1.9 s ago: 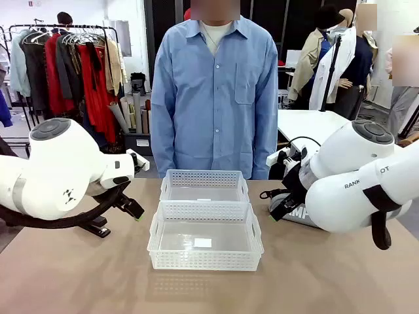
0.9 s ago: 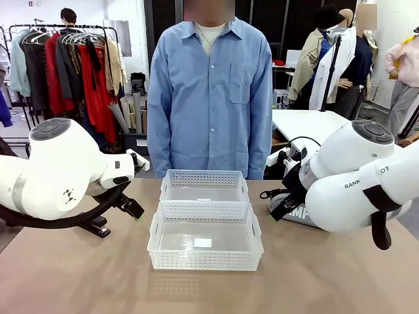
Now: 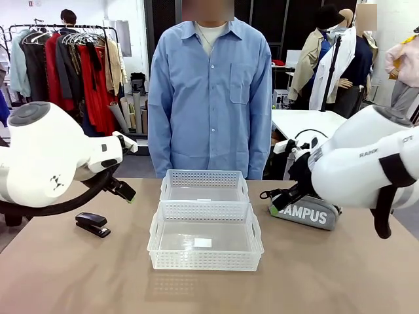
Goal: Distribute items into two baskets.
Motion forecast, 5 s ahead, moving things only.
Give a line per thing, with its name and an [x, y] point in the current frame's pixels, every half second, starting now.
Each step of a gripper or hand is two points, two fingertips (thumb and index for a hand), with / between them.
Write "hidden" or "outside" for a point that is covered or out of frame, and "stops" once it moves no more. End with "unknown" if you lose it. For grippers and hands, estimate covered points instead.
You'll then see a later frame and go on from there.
hand on the right: outside outside outside outside outside [255, 152]/[254, 160] [272, 146]/[289, 155] [277, 159]/[297, 171] stops
robot's left gripper: [131, 200]/[108, 188] [129, 195]/[107, 183] [93, 174]/[74, 164] [58, 153]/[39, 144] [28, 150]/[12, 143] [19, 149]/[4, 143] stops
robot's right gripper: [294, 200]/[273, 211] [306, 191]/[286, 200] [331, 171]/[311, 174] [366, 155]/[350, 153] [404, 155]/[391, 149] [410, 156]/[398, 150] [412, 158]/[398, 151] [412, 158]/[398, 151] [412, 158]/[398, 151] [398, 152]/[385, 146] [369, 148]/[358, 146]

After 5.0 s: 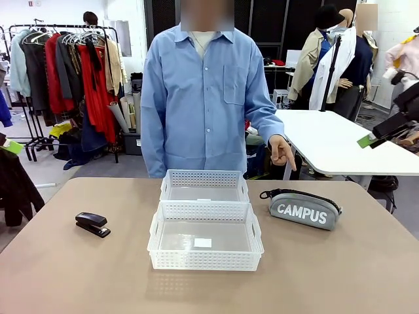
hand on the right: [275, 160]/[295, 170] [274, 157]/[294, 167] [275, 156]/[294, 167] [276, 157]/[295, 168] [276, 158]/[295, 170] [276, 159]/[294, 172] [274, 160]/[286, 165] [274, 161]/[285, 163] [274, 162]/[285, 163] [274, 162]/[286, 164] [261, 165]/[265, 168]
robot's right gripper: [369, 148]/[358, 146] [351, 157]/[345, 161] [341, 169]/[340, 179] [331, 173]/[331, 185] [320, 180]/[321, 193] [314, 187]/[316, 200] [310, 195]/[313, 208] [309, 203]/[312, 217] [308, 206]/[310, 217] [308, 211]/[309, 214] [310, 212]/[310, 213]

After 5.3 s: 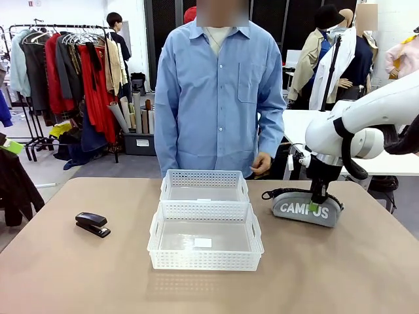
gray CAMPUS pencil case: [307, 207] [312, 181] [324, 155] [331, 139] stops
hand on the left: outside outside outside outside outside outside outside [219, 110]/[219, 118] [214, 140]/[204, 148] [213, 146]/[201, 155] [214, 145]/[202, 154]
robot's right gripper: [311, 209]/[312, 210] [317, 184]/[317, 184] [327, 153]/[327, 153] [337, 144]/[338, 145] stops

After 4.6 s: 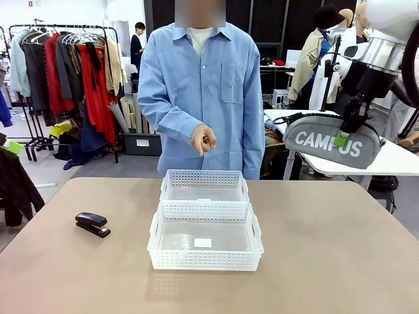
gray CAMPUS pencil case: [332, 139] [330, 141] [327, 143] [319, 147] [307, 153] [293, 158] [282, 161] [273, 164] [310, 158] [322, 164] [334, 170]
hand on the left: [213, 147]/[202, 156] [214, 145]/[202, 153] [215, 143]/[202, 151] [216, 145]/[205, 154] [217, 146]/[207, 155] [217, 145]/[208, 155] [222, 119]/[211, 117] [230, 77]/[215, 55] [228, 75]/[213, 52] [227, 79]/[213, 56] [226, 82]/[212, 60]
robot's right gripper: [337, 145]/[337, 145] [339, 145]/[339, 146] [333, 148]/[333, 148] [323, 152]/[323, 153] [313, 155]/[313, 156] [299, 162]/[299, 162] [286, 165]/[286, 166] [276, 168]/[276, 169] [315, 162]/[316, 163] [339, 174]/[339, 175] [338, 174]/[339, 175]

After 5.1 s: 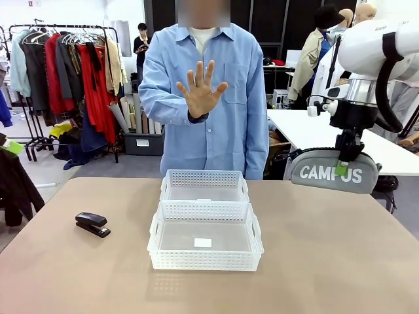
gray CAMPUS pencil case: [334, 170] [334, 170] [334, 170] [334, 170] [331, 173] [322, 188] [314, 201] [293, 204] [268, 204] [238, 206] [218, 211]
hand on the left: [226, 84]/[212, 61] [232, 82]/[220, 59] [218, 162]/[210, 171] [216, 168]/[205, 186] [214, 172]/[201, 193] [213, 172]/[200, 193] [214, 171]/[201, 192] [215, 170]/[202, 191] [215, 168]/[202, 189] stops
robot's right gripper: [338, 174]/[339, 175] [338, 174]/[339, 175] [338, 174]/[339, 175] [338, 174]/[339, 175] [337, 177]/[337, 177] [328, 192]/[329, 193] [320, 205]/[320, 206] [310, 209]/[310, 210] [275, 208]/[276, 209] [246, 209]/[246, 210] [225, 216]/[225, 217]

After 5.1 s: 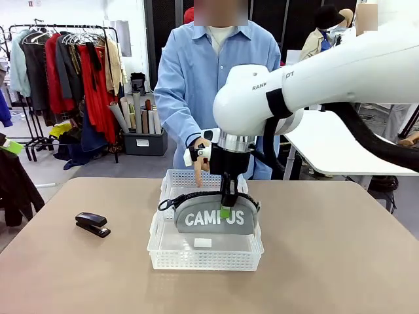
gray CAMPUS pencil case: [215, 213] [213, 221] [211, 230] [209, 238] [209, 239] [211, 243] stops
hand on the left: [212, 168]/[199, 187] [208, 165]/[198, 179] [204, 161]/[197, 171] [200, 158]/[196, 164] outside outside outside outside outside outside outside
robot's right gripper: [223, 216]/[223, 217] [215, 218]/[215, 219] [216, 229]/[216, 230] [216, 238]/[216, 240] [216, 239]/[216, 240] [215, 228]/[217, 240] [218, 210]/[222, 230] [222, 207]/[226, 227] [222, 208]/[226, 228] [222, 208]/[226, 228] [230, 200]/[233, 220]

